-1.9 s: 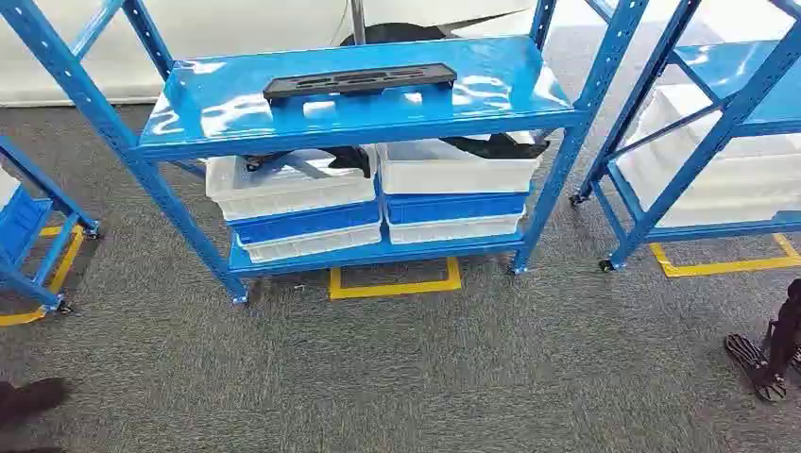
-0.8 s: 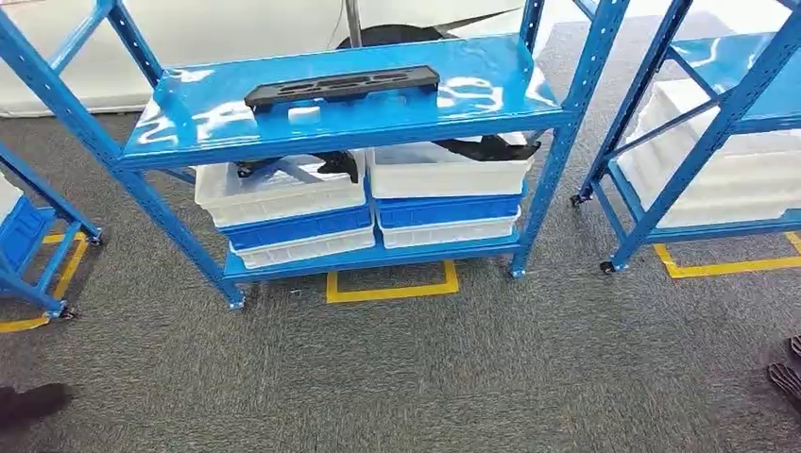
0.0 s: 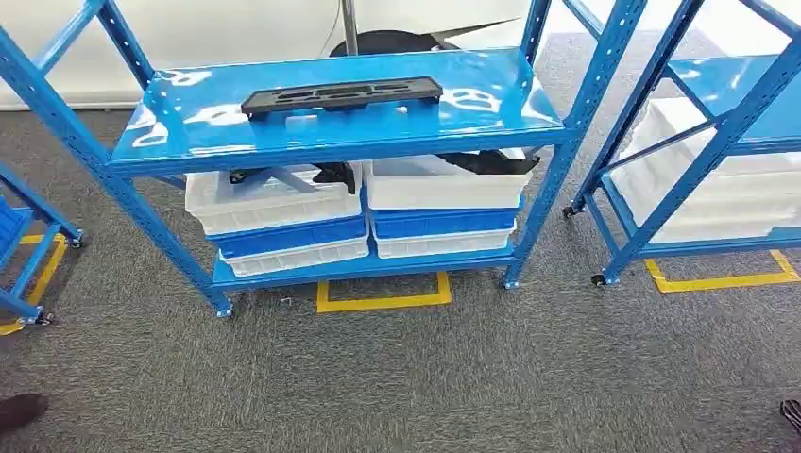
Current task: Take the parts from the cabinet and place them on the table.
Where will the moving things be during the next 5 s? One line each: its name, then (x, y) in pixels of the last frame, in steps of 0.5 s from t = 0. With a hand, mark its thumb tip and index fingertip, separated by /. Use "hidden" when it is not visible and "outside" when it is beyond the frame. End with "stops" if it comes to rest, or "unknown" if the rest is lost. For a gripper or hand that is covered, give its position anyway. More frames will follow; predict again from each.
black license plate bracket: (342, 96) (346, 103) (400, 112) (424, 124) (441, 144) (437, 174) (437, 203) (418, 228) (407, 249) (405, 263) (408, 272)

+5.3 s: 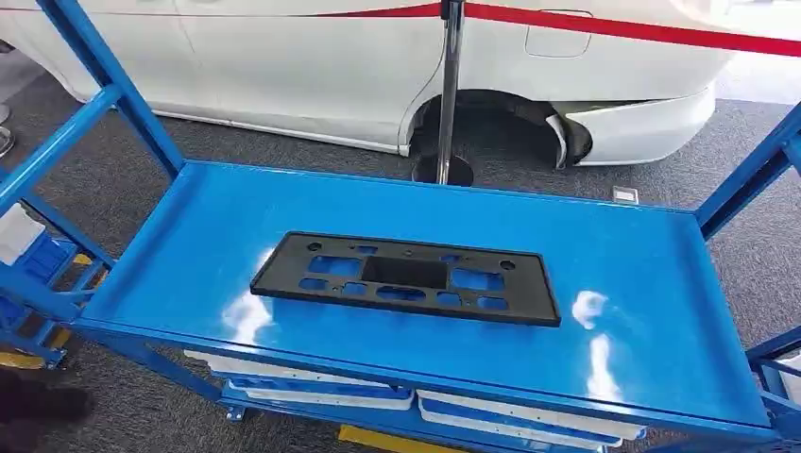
black license plate bracket: (408, 278) (409, 277) (418, 278) (384, 265) (381, 248) (393, 242) stops

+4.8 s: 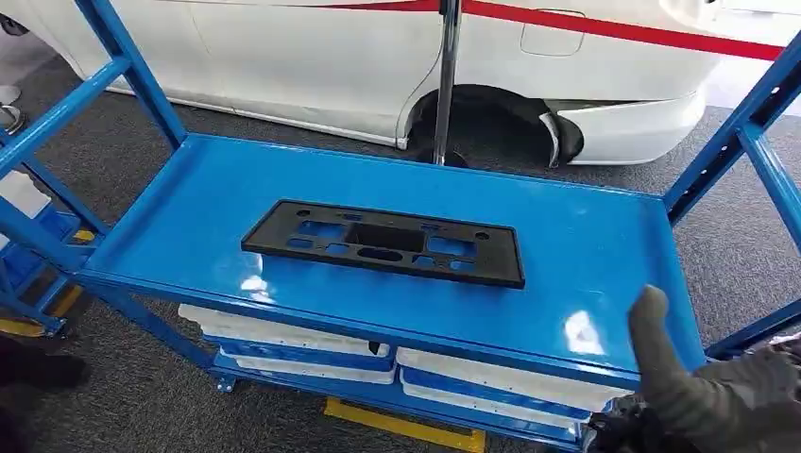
right robot hand: (652, 290)/(799, 340) (499, 287)/(597, 267) (345, 283)/(396, 194) (367, 282)/(403, 200) (388, 282)/(410, 206) (386, 283)/(404, 209) (381, 289)/(399, 215) (397, 291)/(413, 219) (418, 291)/(433, 221) (439, 292)/(452, 224) (434, 288)/(446, 219)

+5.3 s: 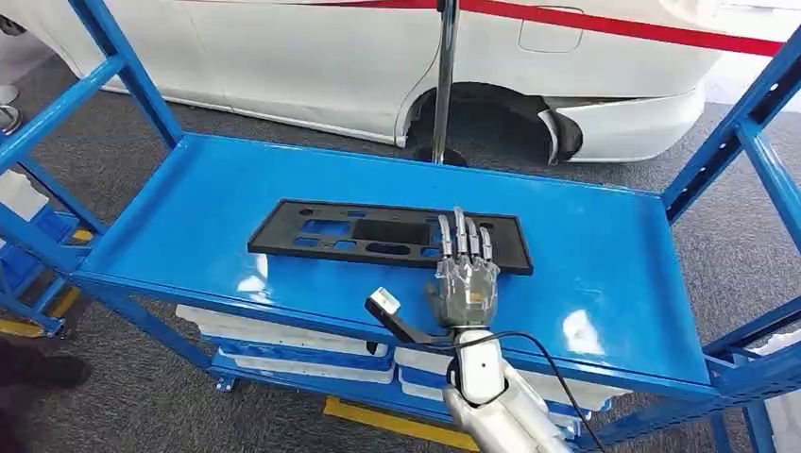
black license plate bracket: (394, 237) (394, 237) (394, 237) (394, 237) (394, 237) (394, 237) (395, 238) (397, 241) (396, 224) (419, 184) (562, 96)
right robot hand: (431, 285)/(442, 216) (433, 277)/(440, 214) (436, 270)/(439, 212) (439, 264)/(441, 212) (443, 261)/(446, 212) (448, 259)/(453, 210) (459, 257)/(463, 220) (471, 255)/(473, 235) (476, 248)/(481, 232) (497, 231)/(506, 218) (597, 186)/(612, 178)

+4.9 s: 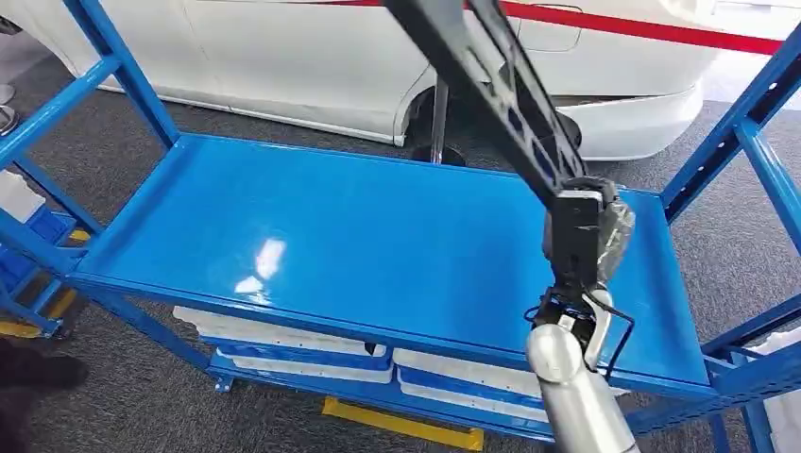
black license plate bracket: (513, 94) (757, 106) (784, 170) (784, 192) (782, 209) (781, 224) (778, 236) (771, 246) (770, 249) (774, 257) (781, 267)
right robot hand: (566, 190)/(579, 179) (722, 169)/(745, 174) (718, 180)/(709, 165) (700, 198)/(679, 182) (695, 216)/(675, 199) (690, 228)/(670, 213) (685, 238)/(665, 223) (677, 247)/(658, 231) (673, 252)/(655, 234) (680, 258)/(661, 240) (692, 265)/(675, 247)

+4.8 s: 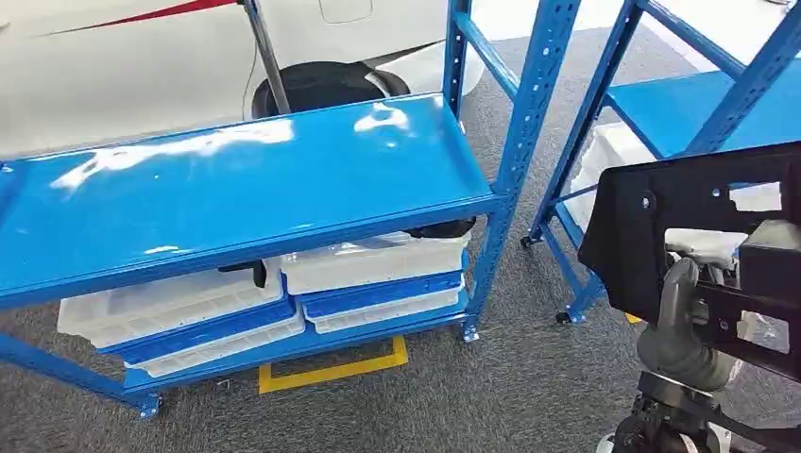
black license plate bracket: (778, 263) (784, 274) (789, 286) (790, 290) (788, 289) (787, 288) (787, 291) (788, 296) stops
right robot hand: (687, 263)/(670, 245) (700, 268)/(684, 250) (713, 273)/(698, 255) (716, 275)/(702, 256) (712, 273)/(699, 255) (709, 272)/(696, 254) (709, 274)/(697, 257) (713, 279)/(700, 263) (714, 283)/(701, 266) stops

